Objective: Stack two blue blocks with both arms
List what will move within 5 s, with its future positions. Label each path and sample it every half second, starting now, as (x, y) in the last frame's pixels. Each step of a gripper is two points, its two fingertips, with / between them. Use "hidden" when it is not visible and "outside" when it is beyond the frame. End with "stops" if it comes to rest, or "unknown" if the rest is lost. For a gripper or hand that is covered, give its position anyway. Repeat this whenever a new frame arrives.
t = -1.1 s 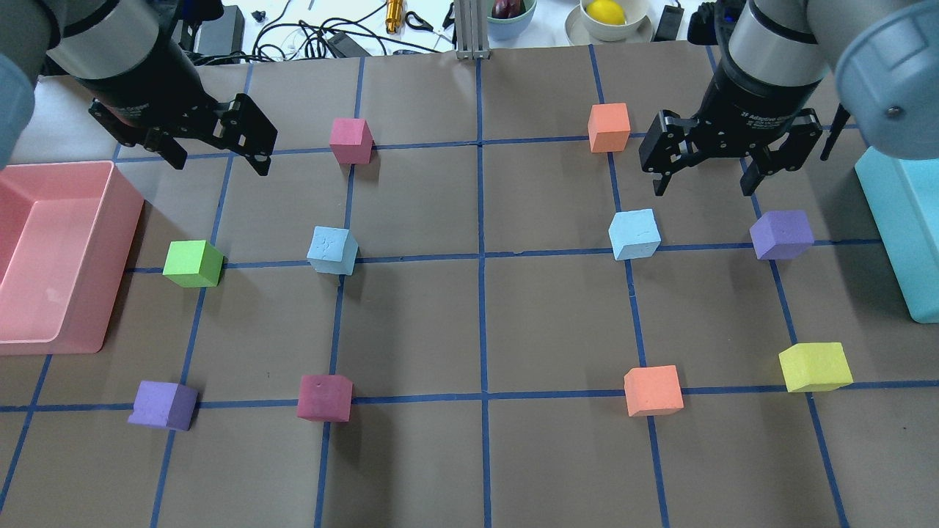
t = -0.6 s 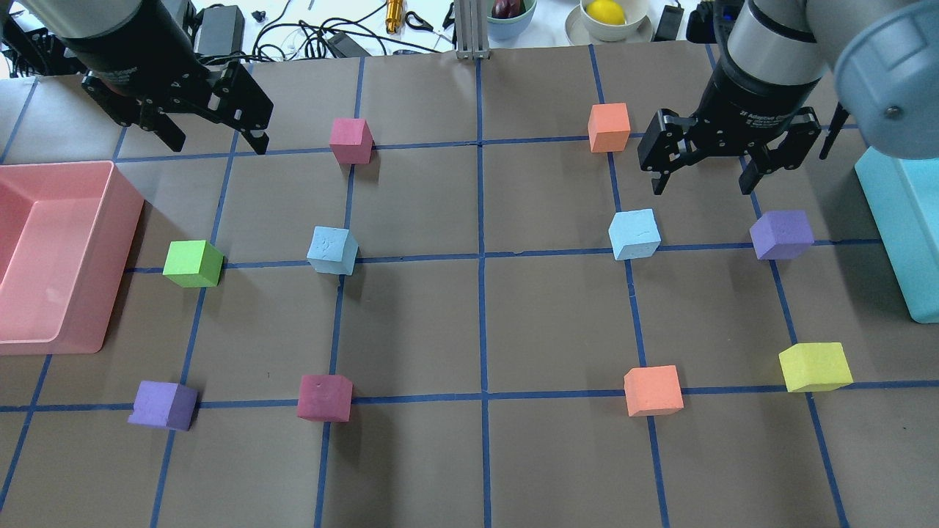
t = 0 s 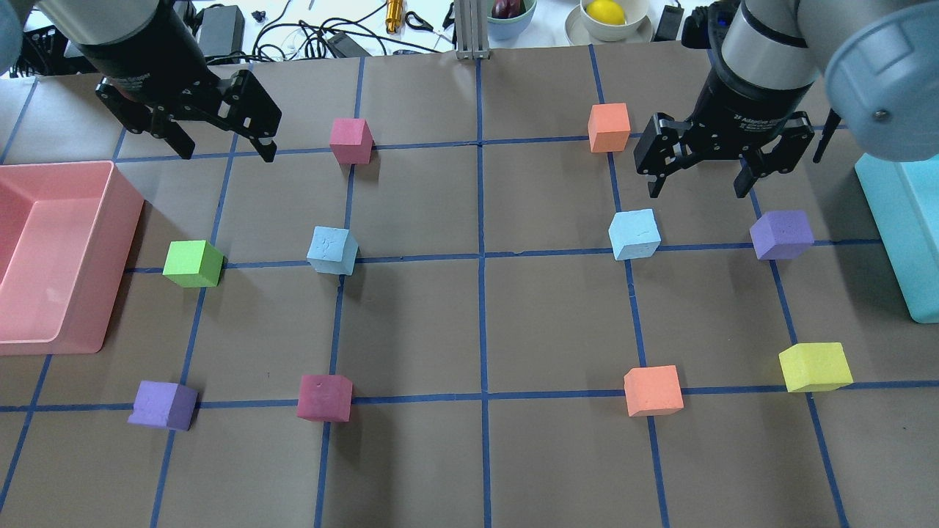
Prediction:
light blue block: (333, 251) (333, 251) (333, 251) (333, 251) (333, 251) (333, 251) (333, 251) (334, 251) (336, 250) (338, 246) (342, 232)
light blue block: (634, 235) (634, 235) (634, 235) (634, 235) (634, 235) (635, 233) (628, 220) (576, 195) (509, 200) (491, 215) (486, 219)
robot's left gripper: (196, 154)/(270, 156) (206, 171)/(279, 173) (224, 185)/(292, 187) (270, 224)/(327, 227) (287, 236)/(340, 239) (304, 246)/(354, 250) (310, 251)/(359, 255) (317, 251)/(356, 255) (325, 251)/(352, 254) (326, 247)/(352, 250) (330, 232)/(356, 235)
robot's right gripper: (655, 191)/(734, 191) (642, 185)/(711, 186) (619, 188)/(676, 186) (611, 207)/(664, 202) (613, 223)/(665, 218) (613, 232)/(662, 227) (619, 221)/(651, 218) (561, 183)/(593, 183) (493, 196)/(524, 198) (478, 210)/(508, 212) (474, 214)/(504, 216)

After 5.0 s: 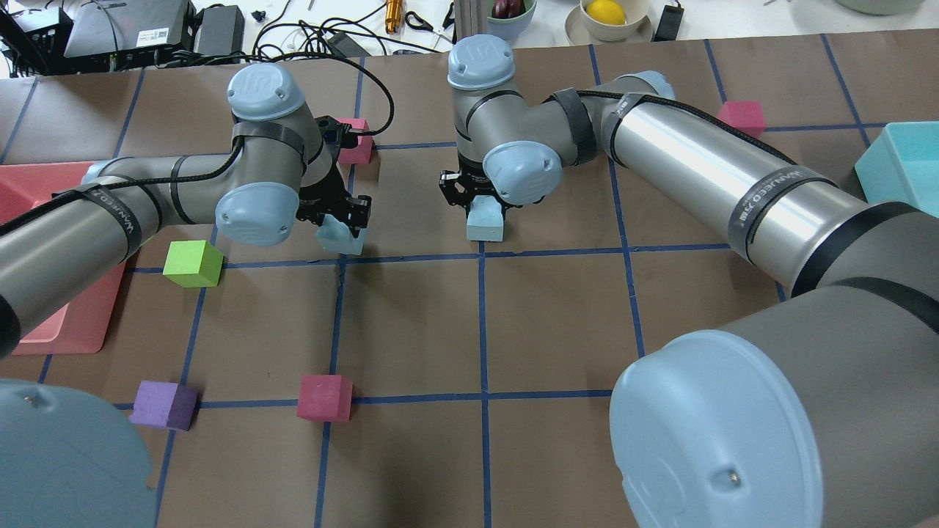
light blue block: (342, 232) (350, 220) (358, 208) (371, 198) (412, 195) (453, 193) (477, 198) (481, 203) stops
robot's left gripper: (330, 232)/(356, 235) (334, 214)/(361, 216) (339, 201)/(367, 201) (355, 199)/(384, 197) (402, 194)/(431, 190) (443, 191)/(472, 187) (463, 198)/(491, 195) (467, 204)/(495, 200) (468, 208)/(496, 205) (457, 210)/(503, 204) (440, 185)/(494, 180)
robot's right gripper: (474, 214)/(504, 216) (473, 220)/(501, 221) (464, 209)/(511, 211) (506, 169)/(561, 172) (591, 147)/(656, 149) (627, 159)/(698, 164) (635, 164)/(709, 170) (645, 179)/(722, 181) (653, 188)/(729, 188) stops

